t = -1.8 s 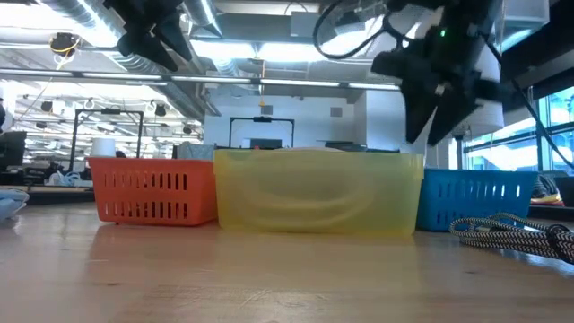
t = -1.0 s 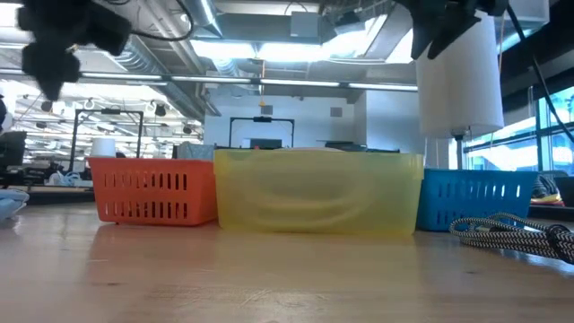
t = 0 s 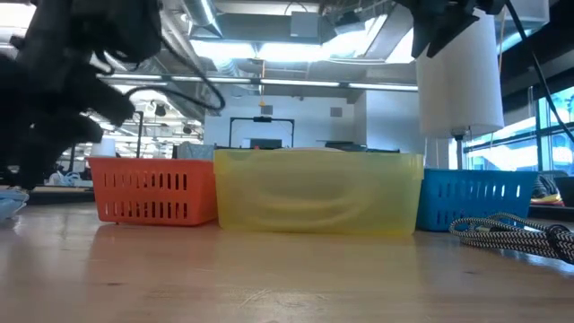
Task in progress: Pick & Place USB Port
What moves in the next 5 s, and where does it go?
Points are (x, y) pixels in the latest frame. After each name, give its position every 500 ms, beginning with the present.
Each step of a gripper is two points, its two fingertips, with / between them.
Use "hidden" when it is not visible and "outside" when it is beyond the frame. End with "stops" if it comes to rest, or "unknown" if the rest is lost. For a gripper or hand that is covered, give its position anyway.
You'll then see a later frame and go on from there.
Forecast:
white coiled cable: (7, 204) (7, 204) (13, 135) (135, 38) (257, 64) (301, 109) (310, 142) (313, 154) stops
robot's left gripper: (22, 187)/outside (8, 224)/outside outside (149, 82)/(147, 80) (268, 88)/(268, 87) (296, 134)/(296, 134) (306, 177)/(307, 177) (304, 182)/(306, 182) (277, 123)/(280, 116) (258, 43)/(260, 29) (237, 47)/(243, 31)
robot's right gripper: (413, 57)/(428, 56) (414, 58)/(428, 57) (415, 59)/(429, 58) (416, 59)/(429, 58) (433, 34)/(447, 38) (447, 18)/(461, 26) (446, 18)/(460, 24) (446, 18)/(460, 24) (459, 19)/(471, 29) outside outside

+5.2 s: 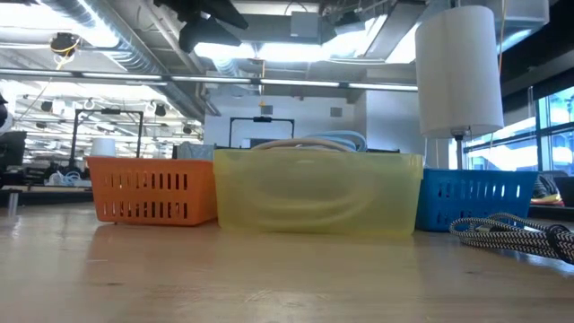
robot's left gripper: (240, 44)/(247, 29) (244, 38)/(251, 23) (243, 39)/(250, 25) (245, 36)/(252, 22) (256, 9)/outside outside outside outside outside outside outside

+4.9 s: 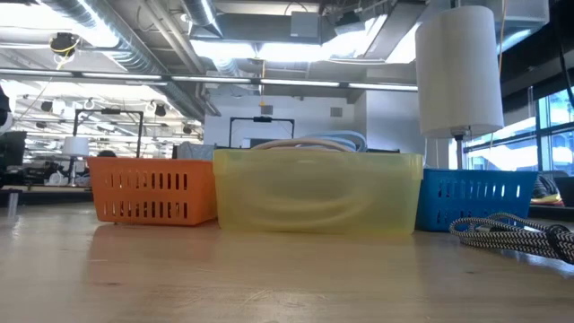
small black cable bundle: hidden (250, 78) (214, 96) (168, 121) hidden hidden hidden hidden hidden hidden hidden
robot's left gripper: outside (279, 56)/(280, 56) (239, 76)/(240, 76) (190, 116)/(190, 116) (196, 159)/(197, 159) (201, 201)/(202, 201) (197, 152)/(213, 147) (199, 48)/(214, 38) outside outside (218, 3)/outside
robot's right gripper: outside outside outside outside outside outside outside outside/(452, 12) outside/(449, 39) (498, 135)/(570, 174) (559, 244)/outside

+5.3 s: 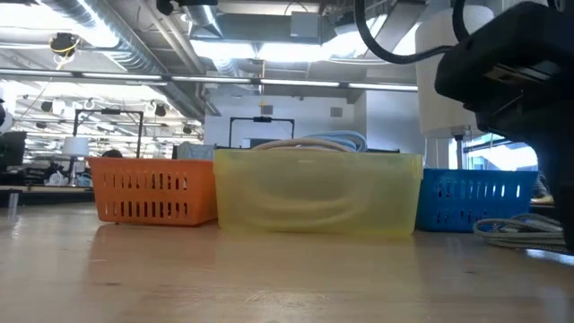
black-and-white braided cable: (541, 236) (519, 147) (498, 95) (479, 96) (459, 98) (449, 127) hidden hidden hidden hidden hidden
robot's right gripper: outside outside (498, 60)/(503, 62) (435, 41)/(438, 42) (439, 55)/(443, 56) (434, 132)/(438, 133) (426, 177)/(429, 178) (422, 188)/(428, 190) (410, 150)/(440, 158) (357, 23)/(378, 40) outside

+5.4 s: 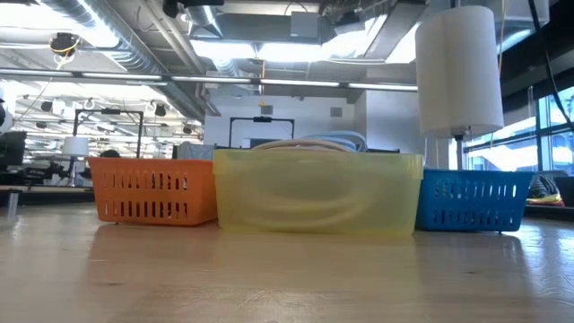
robot's left gripper: (224, 3)/outside (224, 3)/outside (224, 3)/outside (224, 3)/outside (224, 3)/outside (224, 3)/outside (224, 9)/outside (172, 12)/outside (156, 44)/(148, 31) (155, 83)/(146, 71) (155, 83)/(147, 71)
robot's right gripper: outside (402, 10)/(402, 10) (442, 73)/(442, 73) (458, 67)/(458, 67) (455, 69)/(453, 72) stops

